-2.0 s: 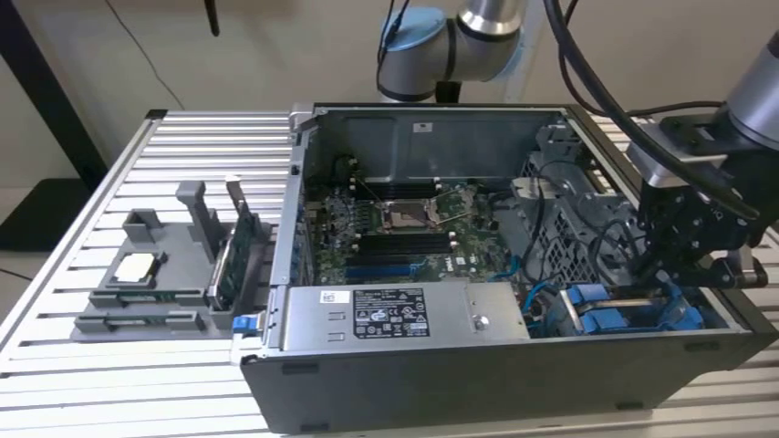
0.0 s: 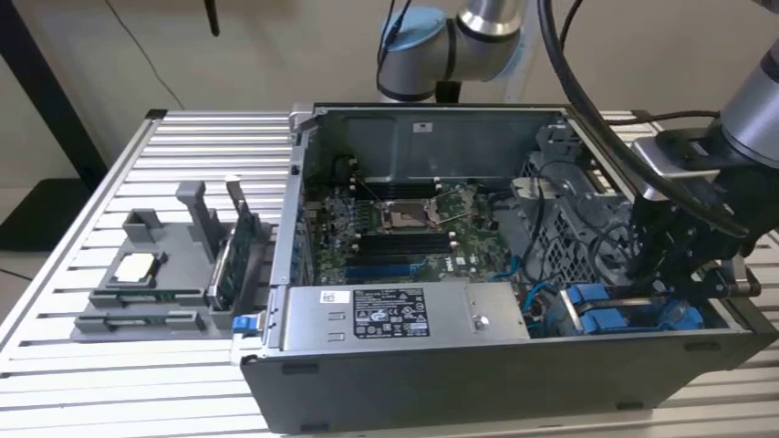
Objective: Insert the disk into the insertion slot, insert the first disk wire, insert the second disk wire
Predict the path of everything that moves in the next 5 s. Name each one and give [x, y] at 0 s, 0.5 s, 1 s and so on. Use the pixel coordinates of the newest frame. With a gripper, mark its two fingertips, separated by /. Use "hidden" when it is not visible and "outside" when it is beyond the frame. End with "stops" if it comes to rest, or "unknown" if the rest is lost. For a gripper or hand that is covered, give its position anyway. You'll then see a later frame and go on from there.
gripper: [638, 277]/[646, 292] [645, 268]/[653, 282] [649, 262]/[658, 276] [653, 257]/[662, 272] [653, 257]/[662, 271] [652, 254]/[662, 269] [657, 246]/[666, 260] [666, 245]/[676, 260] [674, 245]/[684, 259] stops

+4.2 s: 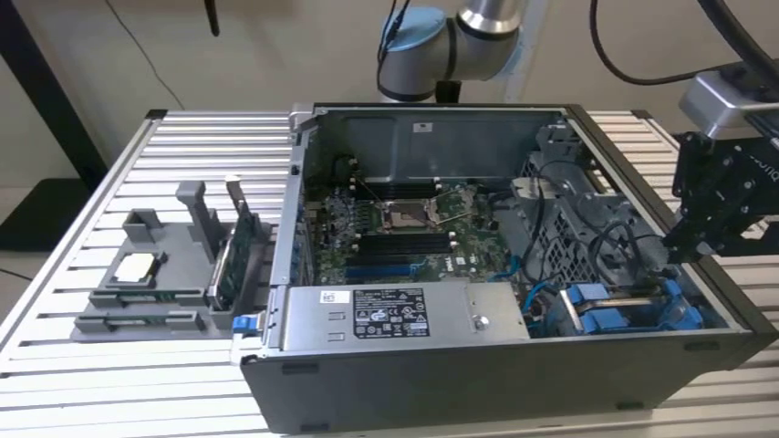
gripper: [674, 245]/[684, 259] [676, 248]/[680, 255] [676, 249]/[680, 254] [674, 248]/[678, 253] [667, 243]/[670, 248] [653, 237]/[655, 242] [637, 233]/[640, 238] [629, 233]/[631, 238] [627, 234]/[630, 239] [626, 237]/[629, 242] [625, 241]/[628, 246]

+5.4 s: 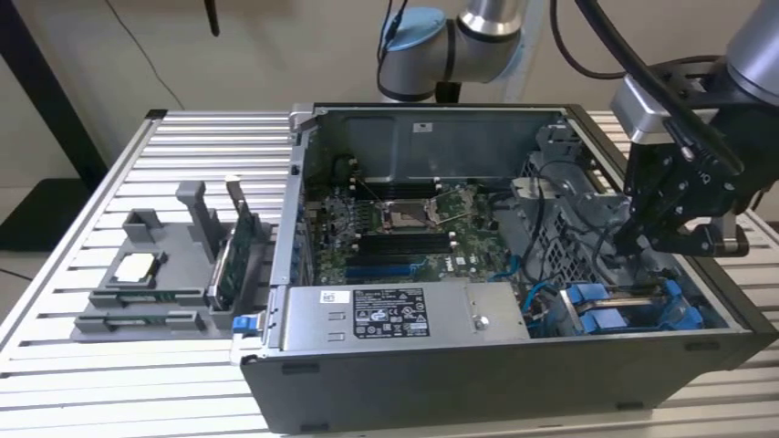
gripper: [624, 244]/[627, 249] [624, 248]/[626, 253] [623, 253]/[626, 258] [623, 258]/[625, 263] [623, 258]/[625, 263] [622, 259]/[624, 265] [620, 262]/[623, 267] stops

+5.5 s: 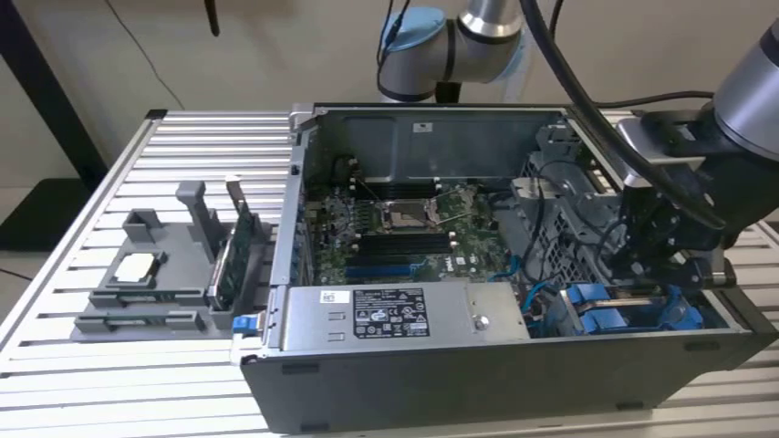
gripper: [620, 268]/[623, 273] [623, 268]/[625, 273] [624, 270]/[626, 275] [625, 271]/[627, 276] [626, 272]/[628, 278] [627, 273]/[630, 278] [629, 274]/[631, 279] [630, 274]/[633, 279] [630, 276]/[633, 281] stops

